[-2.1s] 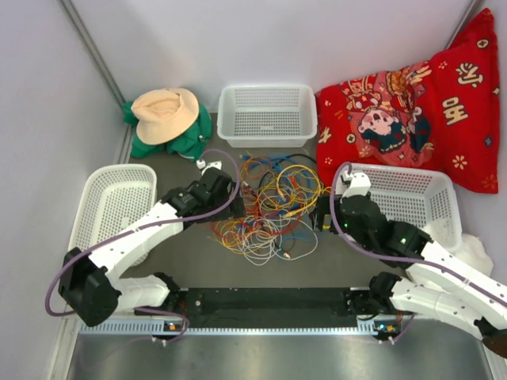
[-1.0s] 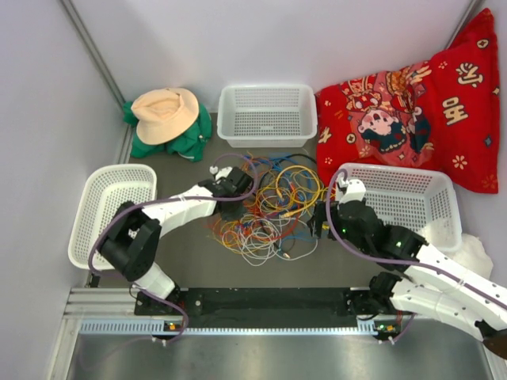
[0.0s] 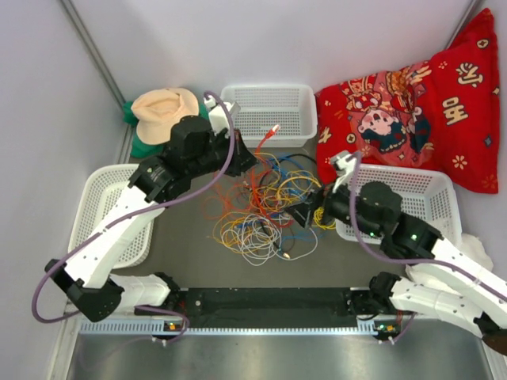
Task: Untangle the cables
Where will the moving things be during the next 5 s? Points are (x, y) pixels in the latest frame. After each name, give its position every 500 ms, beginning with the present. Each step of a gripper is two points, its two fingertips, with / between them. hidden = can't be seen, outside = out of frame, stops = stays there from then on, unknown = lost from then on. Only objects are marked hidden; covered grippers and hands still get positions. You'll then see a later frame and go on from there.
red ethernet cable: (261, 180) (284, 185) (307, 189) (316, 198) (316, 208) (313, 211) (314, 210) (329, 199) (381, 170) (350, 184) (329, 196)
thin yellow wire: (268, 168) (274, 171) (281, 175) (284, 178) (285, 180) (285, 181) (284, 182) (285, 179) (330, 154) (323, 160) (306, 170)
robot's left gripper: (258, 160)/(258, 160) (261, 162)/(261, 162) (239, 163)/(265, 165) (236, 173)/(259, 175) (250, 172)/(267, 182) (270, 172)/(284, 187) (276, 176)/(276, 176) (226, 184)/(226, 184) (217, 203)/(217, 203) (216, 202)/(234, 196) (217, 163)/(238, 162)
robot's right gripper: (285, 207)/(305, 194) (256, 221)/(272, 205) (281, 199)/(281, 199) (295, 202)/(296, 201) (292, 210)/(292, 210) (288, 214)/(289, 214) (292, 211)/(292, 211) (317, 200)/(317, 200) (367, 183)/(367, 182) (330, 188)/(330, 188) (311, 199)/(311, 198)

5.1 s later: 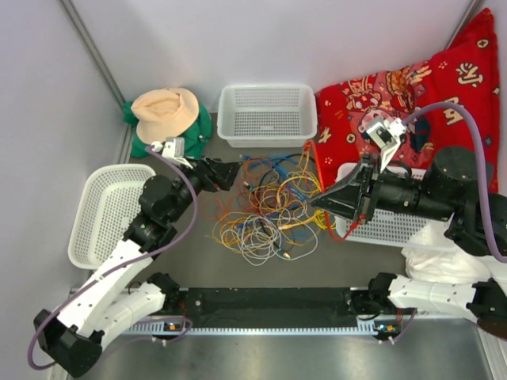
red ethernet cable: (327, 198) (312, 205) (310, 204) (333, 188) (365, 194) (381, 213) (399, 190) (387, 172) (366, 211) stops
thin yellow wire: (303, 171) (288, 177) (273, 172) (249, 150) (226, 168) (233, 188) (233, 195) (233, 198) stops
robot's left gripper: (221, 159)/(241, 161) (277, 165)/(293, 181) (295, 155)/(295, 155) (236, 169)/(236, 169) (231, 194)/(231, 194) (227, 204)/(227, 204) (223, 208)/(223, 208) (222, 212)/(222, 212) (223, 213)/(223, 213) (233, 204)/(233, 204) (233, 204)/(233, 204)
robot's right gripper: (307, 200)/(308, 200) (289, 209)/(289, 209) (285, 214)/(285, 214) (335, 201)/(335, 201) (340, 176)/(340, 176) (370, 180)/(371, 181) (382, 164)/(383, 164) (368, 161)/(369, 161) (345, 166)/(373, 176) (261, 222)/(281, 209) (253, 226)/(260, 219)

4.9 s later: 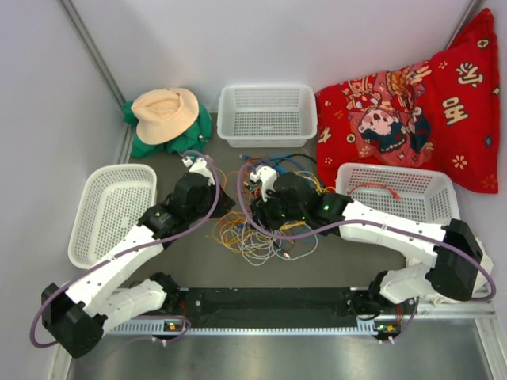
thin yellow wire: (230, 194) (227, 214) (220, 228) (221, 228) (234, 192) (247, 164) (252, 175) (254, 176) (255, 181) (275, 186) (288, 186)
robot's left gripper: (234, 203)/(234, 203) (217, 201)/(237, 197) (207, 199)/(230, 193) (230, 211)/(254, 207) (249, 209)/(249, 209) (250, 143)/(250, 143) (264, 160)/(264, 160) (267, 164)/(267, 164) (264, 167)/(264, 167) (252, 160)/(267, 163) (231, 167)/(253, 169)
robot's right gripper: (251, 226)/(260, 216) (265, 222)/(265, 222) (284, 196)/(291, 190) (277, 216)/(291, 206) (283, 218)/(297, 209) (291, 214)/(313, 199) (274, 205)/(288, 185) (248, 202)/(260, 187) (258, 183)/(258, 183) (292, 188)/(292, 188) (308, 178)/(308, 178)

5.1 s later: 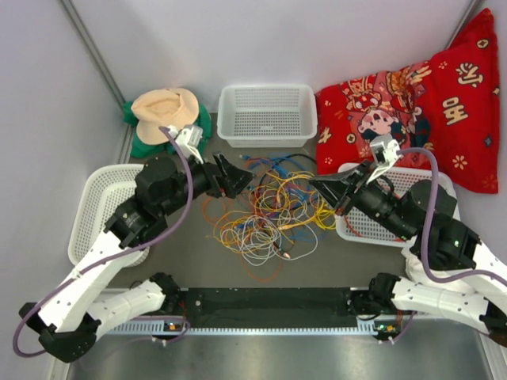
thin yellow wire: (290, 185) (288, 185) (334, 141) (329, 116) (275, 105) (270, 107) stops
white cable: (258, 237) (258, 237) (258, 237) (258, 237) (258, 237) (258, 237) (258, 237) (257, 237) (252, 233) (255, 218) (263, 226)
robot's left gripper: (234, 170)/(255, 173) (242, 180)/(260, 191) (240, 198)/(260, 203) (216, 217)/(240, 212) (213, 232)/(236, 225) (216, 239)/(239, 232) (208, 228)/(232, 220) (200, 217)/(224, 208) (198, 223)/(221, 213) (212, 198)/(233, 197) (241, 182)/(256, 192)
robot's right gripper: (308, 178)/(308, 178) (307, 179)/(307, 179) (392, 123)/(392, 123) (314, 100)/(314, 100) (281, 87)/(281, 87) (266, 78)/(269, 78) (251, 126)/(277, 122) (254, 240)/(275, 228) (257, 239)/(257, 239) (262, 205)/(262, 205) (272, 219)/(272, 219)

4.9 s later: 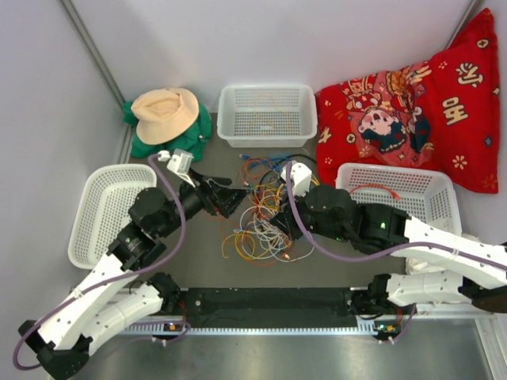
white cable: (263, 226) (263, 225) (269, 222) (280, 218) (278, 221) (277, 224) (269, 216) (240, 208) (221, 180) (211, 165) (205, 160)
robot's left gripper: (232, 180)/(250, 188) (253, 191)/(264, 205) (266, 206)/(266, 206) (239, 175)/(239, 175) (252, 188)/(267, 202) (269, 202)/(280, 216) (262, 196)/(262, 196) (206, 166)/(206, 166) (178, 103)/(178, 103) (171, 88)/(171, 88) (179, 94)/(179, 94)
robot's right gripper: (271, 219)/(271, 219) (272, 219)/(272, 219) (274, 219)/(274, 219) (301, 214)/(301, 214) (297, 216)/(297, 216) (291, 219)/(291, 219) (290, 215)/(291, 215) (287, 227)/(305, 214) (271, 231)/(288, 217) (260, 229)/(278, 212) (223, 211)/(244, 196)

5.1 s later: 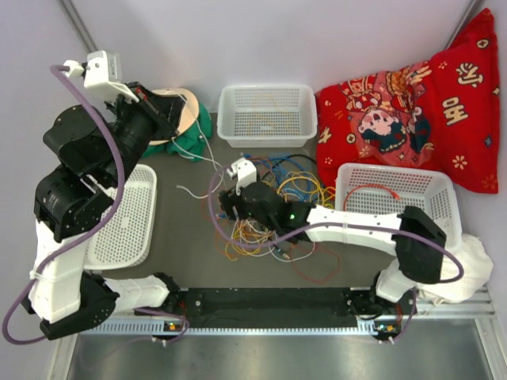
white cable: (204, 160) (208, 162) (268, 196) (272, 195) (270, 196) (266, 195) (218, 189) (147, 172) (124, 167) (145, 207) (178, 155)
robot's left gripper: (182, 96)/(182, 96) (175, 124)/(175, 124) (179, 173)/(208, 170) (205, 157)/(225, 167) (247, 162)/(266, 177) (265, 166)/(265, 166) (185, 112)/(185, 112) (84, 112)/(84, 112) (62, 139)/(62, 139) (77, 141)/(77, 141) (115, 87)/(115, 87)
robot's right gripper: (223, 204)/(241, 192) (238, 171)/(238, 171) (265, 134)/(265, 134) (269, 136)/(269, 136) (269, 150)/(269, 150) (268, 166)/(270, 165) (272, 189)/(298, 169) (269, 196)/(295, 177) (266, 200)/(291, 181) (264, 207)/(289, 190) (264, 206)/(289, 188)

